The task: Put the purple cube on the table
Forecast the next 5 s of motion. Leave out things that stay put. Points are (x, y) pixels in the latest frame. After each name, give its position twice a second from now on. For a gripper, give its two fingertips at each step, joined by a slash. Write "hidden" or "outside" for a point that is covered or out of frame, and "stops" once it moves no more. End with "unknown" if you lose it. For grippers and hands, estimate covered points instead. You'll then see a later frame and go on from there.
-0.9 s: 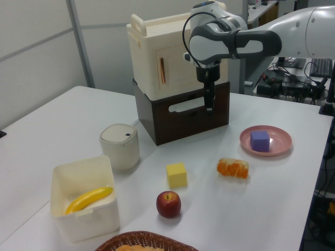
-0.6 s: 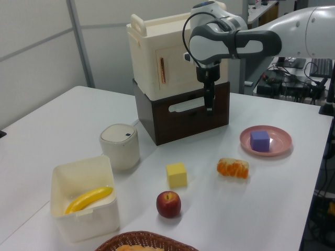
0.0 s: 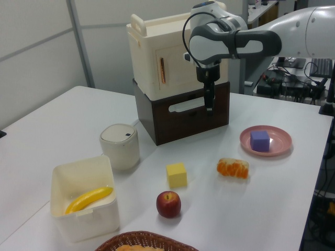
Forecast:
purple cube: (260, 141) (260, 141) (260, 141) (260, 141) (260, 141) (260, 141) (260, 141) (260, 141) (260, 141) (251, 133) (229, 132)
gripper: (211, 103)/(210, 115) (212, 104)/(212, 116) (220, 96)/(221, 107) (230, 98)/(234, 110) (242, 105)/(247, 116) (253, 108)/(260, 119) (260, 119)/(267, 129) (261, 127)/(269, 136) (258, 133)/(266, 142) (254, 127)/(259, 133) (227, 126)/(231, 132)

